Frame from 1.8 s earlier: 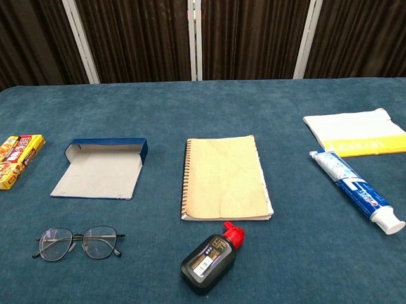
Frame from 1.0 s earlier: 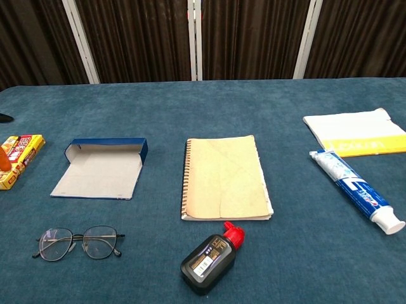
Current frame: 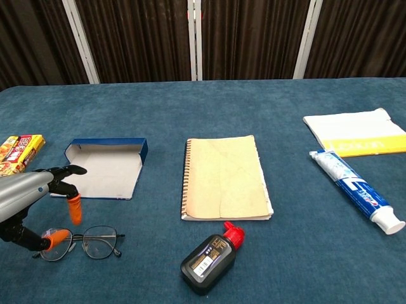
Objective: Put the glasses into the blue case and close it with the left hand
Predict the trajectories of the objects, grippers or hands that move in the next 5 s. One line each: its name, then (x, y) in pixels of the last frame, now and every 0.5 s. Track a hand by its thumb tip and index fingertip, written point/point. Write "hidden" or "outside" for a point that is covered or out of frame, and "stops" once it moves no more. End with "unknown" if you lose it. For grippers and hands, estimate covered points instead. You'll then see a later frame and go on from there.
black-framed glasses: (79, 243) (79, 243) (76, 243) (74, 217) (81, 164) (95, 150) (102, 154) (102, 158) (101, 160) (106, 160) (107, 155)
robot hand with orange fingertips: (69, 232)/(77, 224) (74, 237)/(80, 231) (75, 239)/(78, 235) (74, 214)/(73, 213) (79, 163)/(78, 161) (93, 149)/(92, 147) (100, 153)/(99, 151) (102, 160)/(109, 126) (103, 168)/(119, 110) (110, 160)/(126, 105) (108, 149)/(124, 96)

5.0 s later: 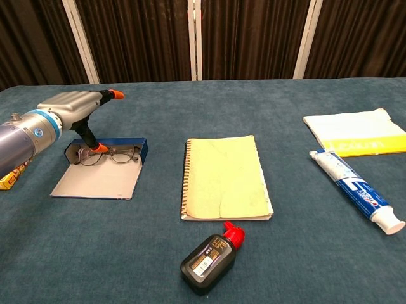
black-framed glasses: (107, 155) (107, 155) (107, 155) (109, 154) (110, 153) (110, 153) (110, 153) (110, 153) (110, 153) (111, 152) (114, 146)
blue glasses case: (102, 167) (102, 167) (102, 167) (103, 167) (103, 167) (103, 167) (103, 167) (103, 167) (103, 167) (103, 165) (108, 152)
robot hand with orange fingertips: (108, 149)/(124, 96) (96, 149)/(114, 96) (89, 160)/(107, 106) (90, 161)/(107, 107) (82, 163)/(103, 105) (79, 178)/(102, 130) (84, 196)/(106, 165) (89, 201)/(111, 170) (92, 200)/(112, 172) (92, 196)/(110, 172) (93, 168)/(108, 161)

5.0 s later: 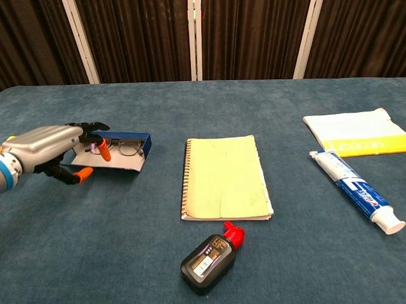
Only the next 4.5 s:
black-framed glasses: (114, 146) (114, 146) (103, 158) (79, 175) (73, 189) hidden hidden hidden hidden hidden
blue glasses case: (108, 152) (108, 151) (98, 160) (74, 174) (69, 185) (77, 189) (78, 189) (78, 189) (75, 192) (74, 193)
robot hand with orange fingertips: (93, 168)/(108, 161) (98, 162)/(107, 157) (82, 163)/(88, 159) (52, 172)/(58, 168) (54, 179)/(61, 174) (67, 177)/(86, 139) (66, 189)/(100, 129) (67, 208)/(103, 157) (69, 208)/(97, 173) (29, 164)/(53, 98)

